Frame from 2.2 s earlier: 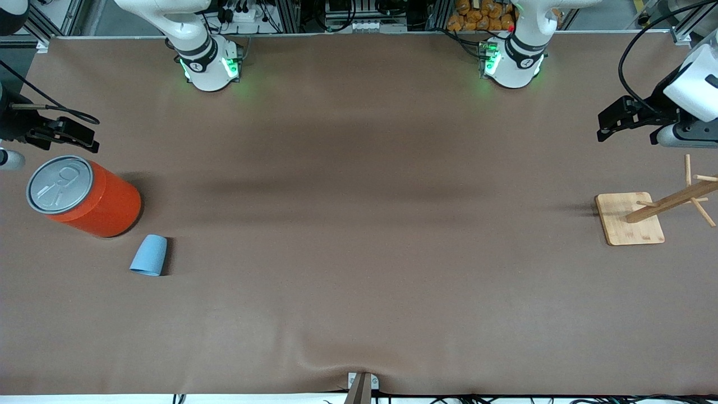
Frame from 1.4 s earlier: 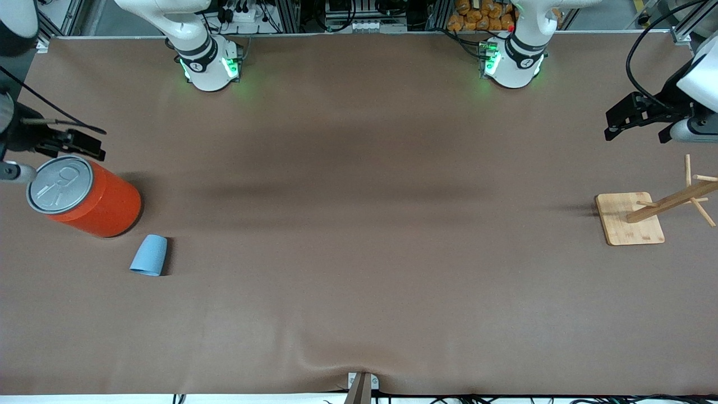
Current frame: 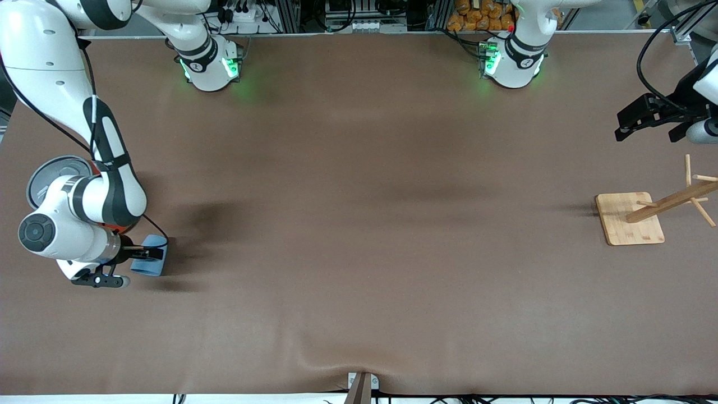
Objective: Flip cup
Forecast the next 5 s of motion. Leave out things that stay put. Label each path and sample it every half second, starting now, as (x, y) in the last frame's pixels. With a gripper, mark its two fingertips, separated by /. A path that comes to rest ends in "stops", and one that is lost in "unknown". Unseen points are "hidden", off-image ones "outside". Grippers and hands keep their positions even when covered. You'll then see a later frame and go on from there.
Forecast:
light blue cup: (149, 256) (151, 256) (154, 257) (163, 265) (193, 266) (293, 234) (347, 208) (355, 208) (356, 212) (357, 219) (357, 221)
robot's left gripper: (619, 138)/(668, 138) (619, 138)/(668, 138) (618, 138)/(668, 138) (619, 138)/(668, 138) (625, 138)/(674, 138) (627, 139)/(676, 137) (628, 139)/(676, 137) (626, 139)/(675, 137) (608, 141)/(653, 142) (532, 179)/(566, 183) (469, 202)/(497, 206)
robot's right gripper: (129, 254)/(159, 256) (135, 251)/(164, 253) (141, 254)/(167, 255) (146, 267)/(172, 263) (174, 274)/(198, 252) (290, 243)/(292, 217) (350, 218)/(346, 197) (357, 217)/(353, 195) (358, 219)/(355, 192) (341, 201)/(345, 171) (252, 225)/(274, 193)

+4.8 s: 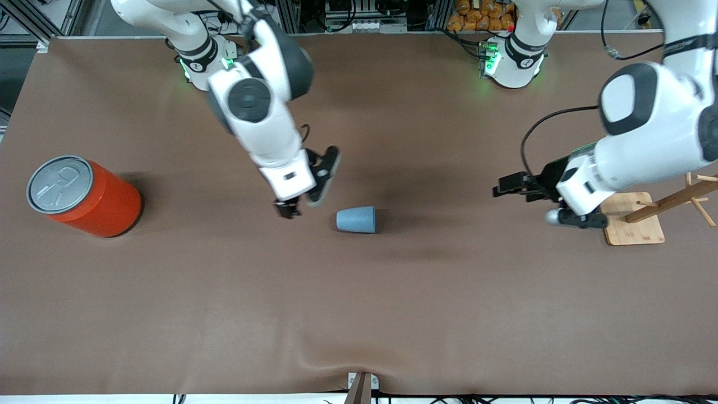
light blue cup: (357, 221) (357, 221) (357, 221) (357, 221) (357, 221) (357, 221) (357, 221) (362, 229) (401, 237) (456, 243) (514, 240)
robot's left gripper: (496, 193)/(527, 197) (437, 211)/(461, 211) (412, 215)/(430, 216) (400, 217)/(411, 221) (382, 216)/(391, 220) (368, 212)/(376, 216) (360, 215)/(364, 216) (366, 226)/(366, 226) (393, 237)/(394, 237) (455, 243)/(456, 243) (510, 237)/(512, 237)
robot's right gripper: (299, 212)/(313, 180) (180, 250)/(212, 221) (98, 248)/(137, 231) (34, 185)/(79, 177) (18, 139)/(63, 139) (39, 142)/(83, 142) (29, 146)/(76, 146) (33, 142)/(78, 143) (25, 131)/(71, 133) (31, 140)/(77, 142) (31, 141)/(76, 142)

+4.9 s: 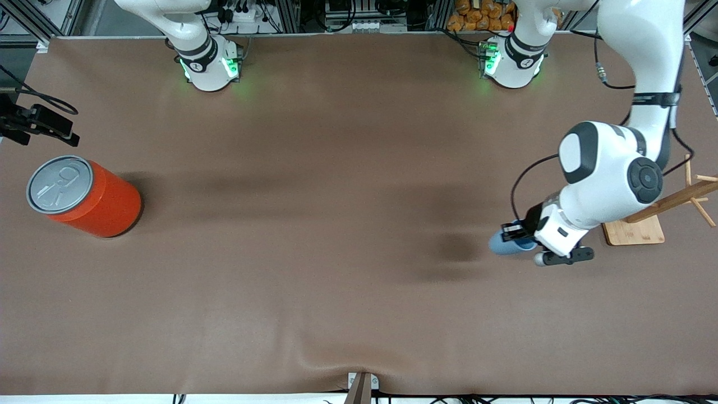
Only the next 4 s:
light blue cup: (512, 241) (531, 230) (533, 225) stops
robot's left gripper: (502, 239)/(503, 238) (527, 228)/(528, 228) (525, 224)/(527, 224) (524, 224)/(531, 223) (544, 235)/(573, 230) (611, 216)/(653, 209) (623, 166)/(672, 161) (619, 156)/(669, 152) (618, 147)/(668, 144)

